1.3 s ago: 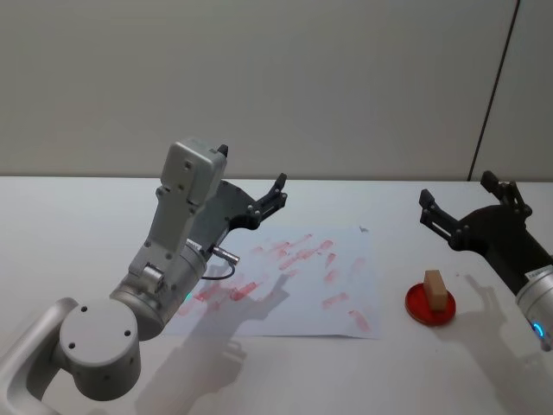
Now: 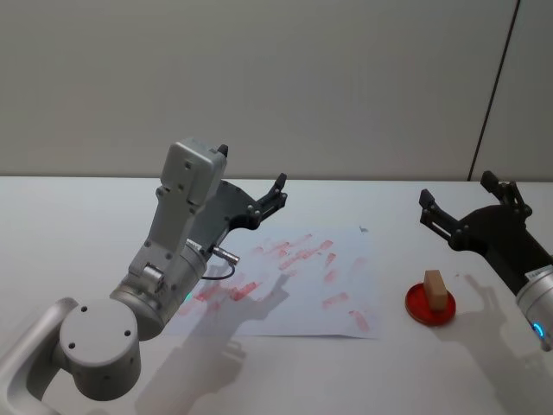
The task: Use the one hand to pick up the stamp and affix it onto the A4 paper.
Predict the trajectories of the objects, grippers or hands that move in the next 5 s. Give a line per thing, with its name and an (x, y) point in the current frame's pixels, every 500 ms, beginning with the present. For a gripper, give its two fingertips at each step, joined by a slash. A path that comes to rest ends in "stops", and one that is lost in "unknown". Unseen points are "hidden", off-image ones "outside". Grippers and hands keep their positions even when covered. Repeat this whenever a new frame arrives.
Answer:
wooden stamp: (435, 290) (435, 290) (435, 290) (435, 290) (435, 290) (435, 290) (435, 290) (431, 292) (429, 294) (410, 278) (380, 252)
robot's right gripper: (422, 199)/(480, 181) (423, 201)/(480, 183) (437, 250)/(496, 230) (445, 285)/(503, 266) (419, 289)/(473, 270) (405, 291)/(457, 274) (398, 297)/(449, 282) (407, 296)/(434, 288) (415, 295)/(427, 291) (412, 283)/(424, 280) (383, 234)/(394, 230)

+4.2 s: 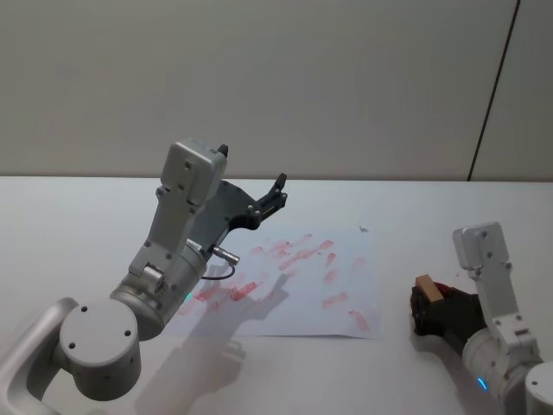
wooden stamp: (429, 294) (398, 268) (368, 241) (335, 256) (312, 294) (308, 284) (322, 243) (388, 234) (428, 253) (441, 273) (443, 282)
robot's right gripper: (414, 295)/(426, 291) (405, 264)/(417, 260) (365, 227)/(377, 222) (316, 260)/(326, 253) (301, 303)/(309, 295) (296, 299)/(305, 291) (304, 231)/(314, 224) (378, 219)/(389, 214) (414, 259)/(426, 254) (431, 281)/(442, 276) (430, 285)/(441, 279)

